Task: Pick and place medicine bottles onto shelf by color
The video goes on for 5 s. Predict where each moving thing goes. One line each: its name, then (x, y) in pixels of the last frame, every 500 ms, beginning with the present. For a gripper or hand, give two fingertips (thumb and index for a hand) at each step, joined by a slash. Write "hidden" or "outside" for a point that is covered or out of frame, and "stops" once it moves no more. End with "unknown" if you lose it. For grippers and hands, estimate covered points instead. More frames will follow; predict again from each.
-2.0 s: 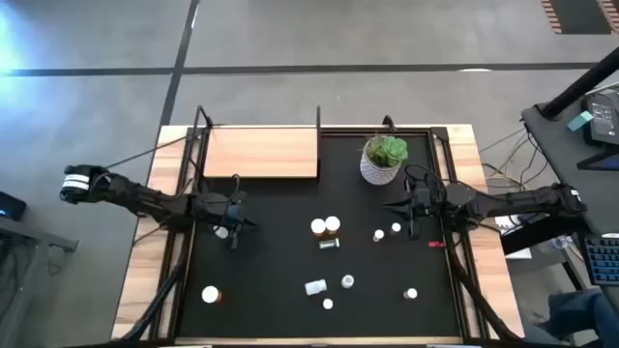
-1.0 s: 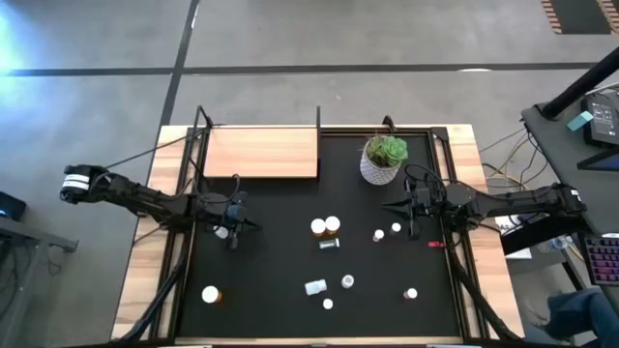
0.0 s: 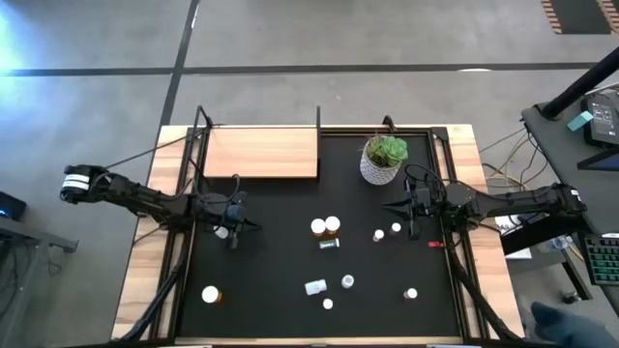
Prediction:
left gripper: (262, 229)/(262, 227) (262, 229)/(262, 227) (262, 229)/(262, 227) (262, 229)/(262, 227) (262, 229)/(262, 227) (263, 227)/(263, 225) (266, 223)/(266, 220) (265, 209)/(265, 207) (264, 186)/(264, 183) (270, 169)/(270, 167) (273, 165)/(273, 163)

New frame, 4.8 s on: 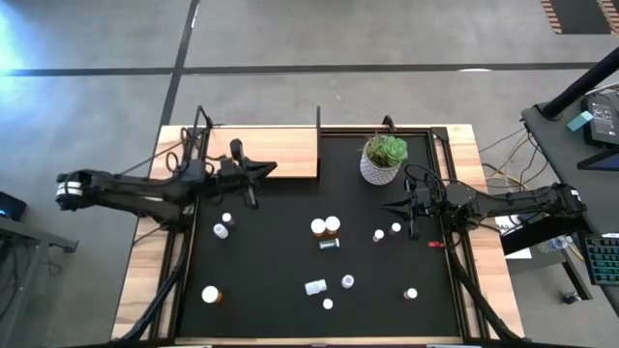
left gripper: (278, 165)/(278, 163) (266, 165)/(266, 163) (262, 175)/(262, 173) (250, 187)/(251, 186) (240, 198)/(243, 197) (234, 201)/(244, 201) (230, 202)/(251, 201) (230, 202)/(251, 201) (228, 202)/(248, 200) stops

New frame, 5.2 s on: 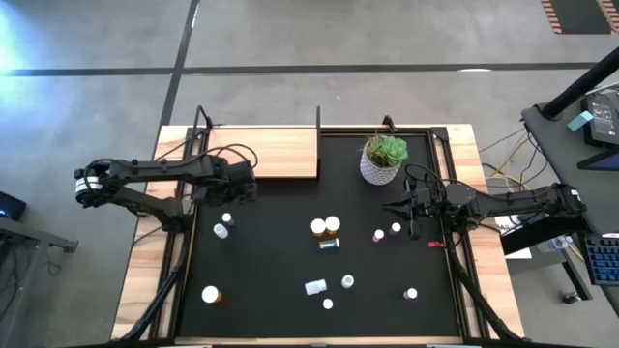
small white-capped vial: (228, 219) (228, 219) (228, 219) (228, 220) (230, 218) (234, 203) (238, 189) (238, 176) (237, 164) (237, 158) (237, 158)
left gripper: (222, 206)/(243, 202) (221, 214)/(240, 208) (221, 221)/(239, 214) (223, 223)/(237, 217) (226, 220)/(236, 216) (230, 206)/(239, 202) (233, 192)/(243, 187) (233, 179)/(243, 174) (232, 167)/(241, 161) (232, 161)/(241, 155) (232, 161)/(241, 155)

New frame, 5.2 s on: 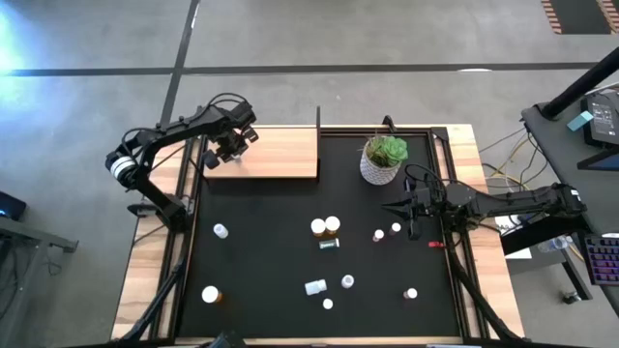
small white-capped vial: (237, 158) (237, 158) (238, 157) (240, 155) (240, 154) (241, 152) (241, 149) (241, 141) (238, 134) stops
left gripper: (232, 160)/(241, 155) (232, 160)/(241, 155) (233, 160)/(241, 154) (235, 158)/(244, 152) (235, 157)/(244, 150) (236, 155)/(244, 148) (236, 152)/(245, 145) (236, 143)/(245, 137) (233, 137)/(242, 130) stops
gloved human hand: outside outside outside outside outside outside (242, 345)/(244, 335) (240, 340)/(242, 326) (237, 332)/(239, 319) (238, 323)/(240, 312) (236, 318)/(237, 308)

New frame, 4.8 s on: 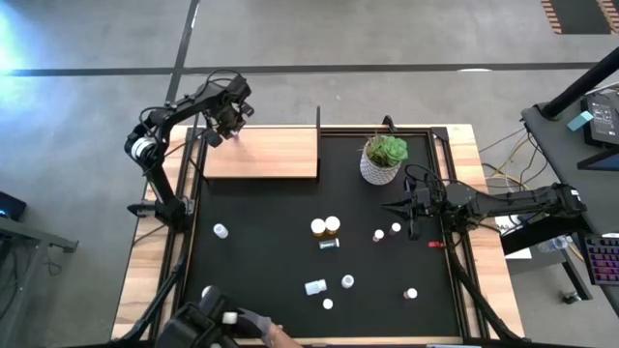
left gripper: (230, 137)/(239, 130) (228, 137)/(237, 130) (226, 137)/(238, 129) (222, 137)/(240, 126) (222, 140)/(242, 130) (233, 177)/(256, 173) (224, 217)/(247, 219) (213, 230)/(233, 236) (212, 230)/(231, 238) (216, 232)/(227, 236) (217, 230)/(229, 234)

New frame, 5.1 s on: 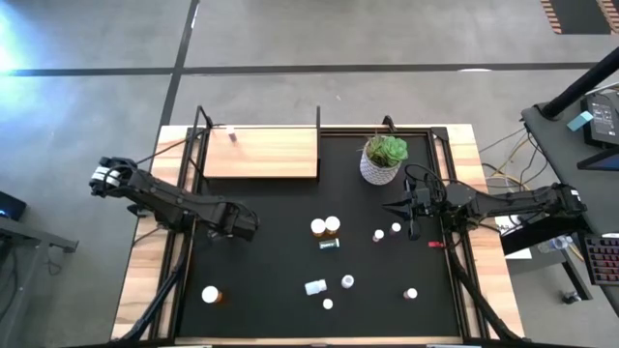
left gripper: (218, 230)/(229, 234) (232, 201)/(245, 202) (238, 167)/(251, 166) (249, 146)/(261, 145) (249, 143)/(262, 143) (249, 141)/(262, 141) (249, 139)/(262, 139) (246, 137)/(261, 137) (243, 140)/(261, 140) (237, 146)/(257, 147) (234, 150)/(255, 152)

